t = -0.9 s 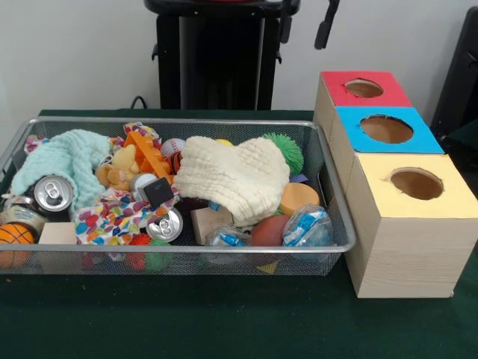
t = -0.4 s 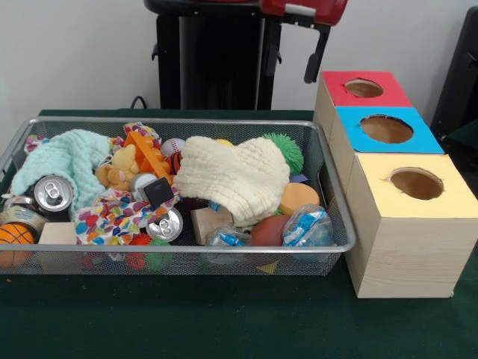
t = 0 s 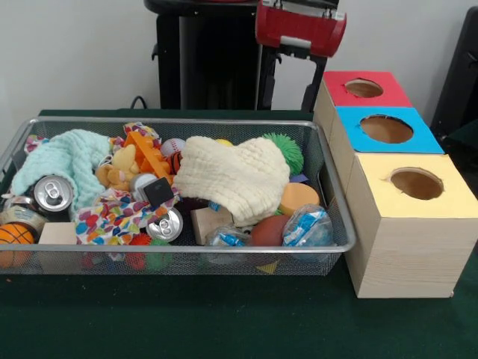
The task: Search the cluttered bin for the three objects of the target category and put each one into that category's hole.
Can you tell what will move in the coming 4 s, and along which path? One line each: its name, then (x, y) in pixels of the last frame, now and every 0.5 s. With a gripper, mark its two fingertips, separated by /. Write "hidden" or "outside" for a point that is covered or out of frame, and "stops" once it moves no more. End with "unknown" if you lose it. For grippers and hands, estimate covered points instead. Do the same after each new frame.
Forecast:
gripper: (298, 109)/(266, 103) (285, 157)/(252, 149) (264, 197)/(232, 187) (282, 210)/(250, 201) (331, 194)/(299, 185) (337, 206)/(304, 196) (318, 225)/(286, 214) (310, 238)/(280, 226) (309, 241)/(280, 229)

